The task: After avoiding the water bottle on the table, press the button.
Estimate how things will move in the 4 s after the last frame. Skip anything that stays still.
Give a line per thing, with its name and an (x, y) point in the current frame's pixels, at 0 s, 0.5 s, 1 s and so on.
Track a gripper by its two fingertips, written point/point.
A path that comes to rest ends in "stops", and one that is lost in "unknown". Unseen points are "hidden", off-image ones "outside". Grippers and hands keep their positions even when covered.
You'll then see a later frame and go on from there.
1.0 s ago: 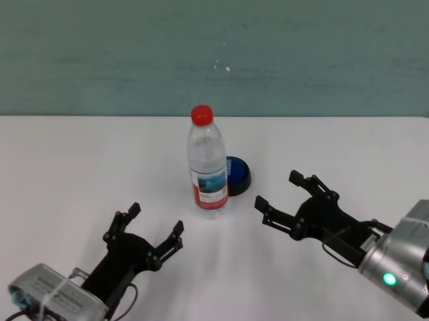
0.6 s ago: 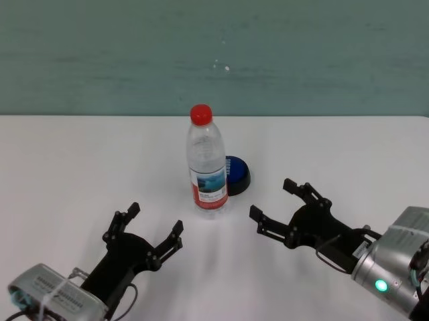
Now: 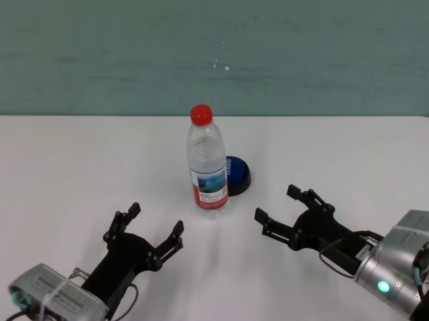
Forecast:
right gripper: (257, 212)/(290, 191) (263, 208)/(295, 186) (266, 205)/(302, 184) (271, 199)/(307, 179) (274, 199)/(310, 179) (272, 205)/(308, 185) (275, 199)/(311, 180) stops

